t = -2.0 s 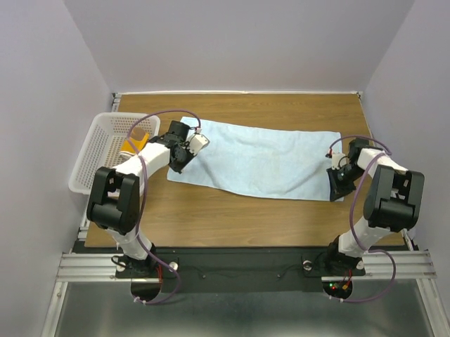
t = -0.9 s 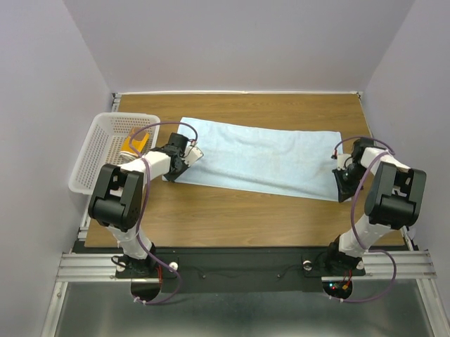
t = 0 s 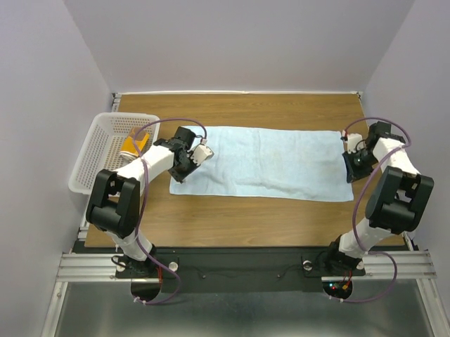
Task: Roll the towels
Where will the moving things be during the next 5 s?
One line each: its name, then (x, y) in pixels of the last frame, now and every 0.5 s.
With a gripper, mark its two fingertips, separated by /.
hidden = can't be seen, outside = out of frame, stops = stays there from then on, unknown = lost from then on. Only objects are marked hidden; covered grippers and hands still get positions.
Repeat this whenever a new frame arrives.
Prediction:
robot's left gripper: (180, 180)/(180, 180) (176, 183)/(176, 183) (176, 179)/(176, 179) (184, 161)/(184, 161) (176, 167)/(176, 167) (177, 151)/(185, 158) (180, 97)/(195, 109) (183, 112)/(191, 116) (185, 117)/(192, 121) (184, 122)/(192, 127) (180, 125)/(188, 129)
robot's right gripper: (348, 182)/(350, 182) (348, 196)/(348, 196) (348, 193)/(350, 193) (342, 169)/(344, 169) (344, 177)/(345, 176) (339, 159)/(351, 158) (347, 112)/(366, 111) (342, 132)/(350, 133) (338, 133)/(346, 134) (339, 134)/(339, 134) (339, 134)/(339, 134)

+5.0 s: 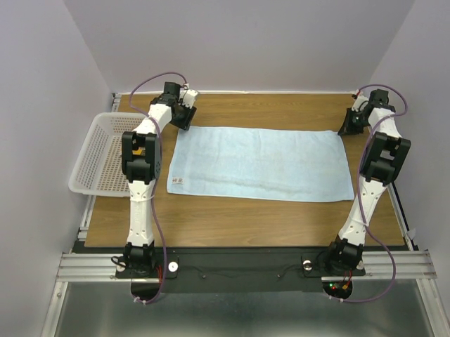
light blue towel: (260, 164) (260, 164) (260, 164) (260, 163) (252, 158) stops
robot's left gripper: (180, 125)/(188, 129) (178, 124)/(185, 127) (181, 126)/(186, 128) (184, 126)/(184, 126) (176, 114)/(176, 114) (171, 127)/(171, 127) (173, 127)/(173, 127) stops
robot's right gripper: (339, 134)/(339, 134) (339, 134)/(339, 134) (339, 134)/(339, 134) (338, 133)/(338, 133) (345, 119)/(345, 119) (345, 127)/(349, 127) (320, 129)/(329, 129) (322, 125)/(332, 126) (325, 127)/(328, 127) (331, 126)/(331, 126) (341, 116)/(341, 116)

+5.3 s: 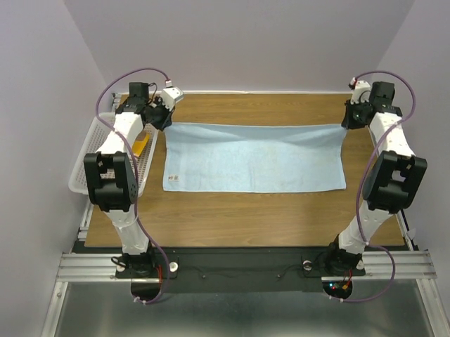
light blue towel: (254, 158) (252, 169) (252, 171) (252, 173) (252, 176) (252, 176) (252, 176) (252, 176) (253, 177) (253, 177) (258, 172)
robot's left gripper: (171, 123)/(171, 123) (162, 153)/(162, 153) (165, 167)/(165, 167) (163, 166)/(163, 166) (161, 179)/(161, 179) (163, 183)/(163, 183) (164, 172)/(164, 172) (163, 186)/(164, 187) (164, 173)/(168, 183) (179, 171)/(182, 175) (183, 162)/(186, 164)
robot's right gripper: (344, 124)/(344, 124) (341, 148)/(341, 148) (337, 163)/(337, 163) (342, 161)/(342, 161) (341, 167)/(341, 167) (339, 174)/(339, 174) (341, 168)/(341, 168) (342, 170)/(342, 170) (339, 161)/(348, 157) (327, 169)/(331, 167) (336, 174)/(341, 172)

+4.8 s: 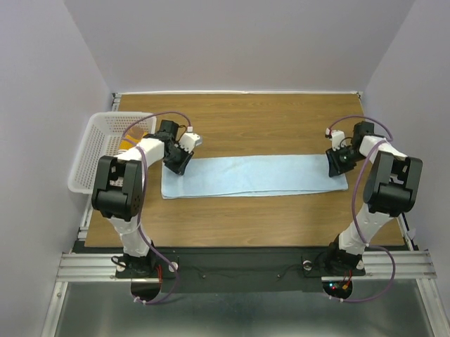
light blue towel: (254, 176) (262, 168) stops
robot's left gripper: (181, 171)/(184, 173) (188, 156)/(193, 160) (252, 167)/(252, 170) (268, 176)/(268, 182) (270, 177)/(270, 182) (270, 180)/(270, 184) (270, 181)/(270, 181) (272, 179)/(272, 179) (271, 183)/(271, 183) (268, 183)/(268, 190) (205, 154)/(208, 160)
robot's right gripper: (333, 177)/(337, 175) (335, 165)/(342, 163) (322, 163)/(327, 162) (322, 171)/(327, 170) (322, 171)/(327, 170) (322, 171)/(327, 170) (322, 171)/(327, 170) (322, 171)/(327, 170) (323, 171)/(328, 171) (325, 172)/(330, 171) (325, 176)/(333, 175)

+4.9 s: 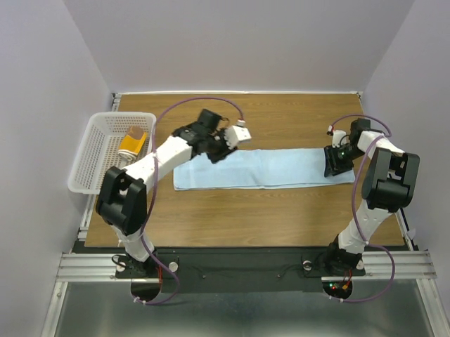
robot's left gripper: (224, 153)/(227, 160) (188, 173)/(190, 176) (185, 173)/(189, 179) (191, 162)/(198, 173) (193, 160)/(199, 171) (196, 165)/(202, 173) (194, 166)/(199, 172) (191, 167)/(196, 172) (191, 166)/(196, 172) (190, 166)/(196, 172) (190, 162)/(199, 170)
robot's right gripper: (325, 176)/(333, 175) (328, 177)/(335, 176) (333, 166)/(341, 166) (349, 163)/(360, 165) (350, 152)/(358, 154) (342, 141)/(344, 142) (339, 150)/(340, 151) (345, 144)/(347, 145) (347, 146)/(349, 147) (348, 148)/(355, 149) (348, 155)/(358, 157)

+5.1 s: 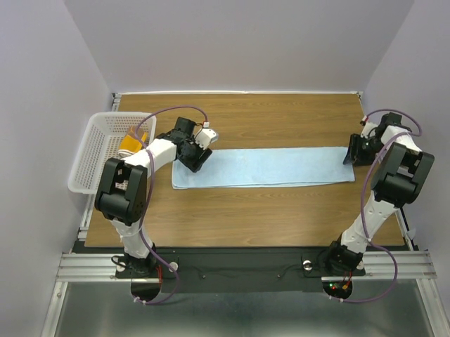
light blue towel: (263, 168) (263, 168) (260, 167) (250, 167) (243, 167) (240, 168) (239, 168) (239, 168) (239, 168) (242, 166) (242, 163)
robot's left gripper: (191, 160)/(200, 169) (191, 157)/(201, 166) (192, 156)/(201, 165) (191, 151)/(206, 164) (192, 151)/(208, 162) (191, 150)/(208, 160) (191, 149)/(207, 160) (191, 153)/(206, 162) (195, 166)/(201, 169) (207, 138)/(213, 141) (207, 134)/(215, 138)
robot's right gripper: (344, 163)/(354, 165) (346, 168)/(349, 169) (346, 156)/(346, 156) (313, 149)/(313, 149) (280, 159)/(280, 159) (271, 164)/(271, 164) (266, 166)/(266, 166) (268, 158)/(273, 159) (290, 161)/(292, 161) (285, 189)/(286, 189) (279, 182)/(280, 181)

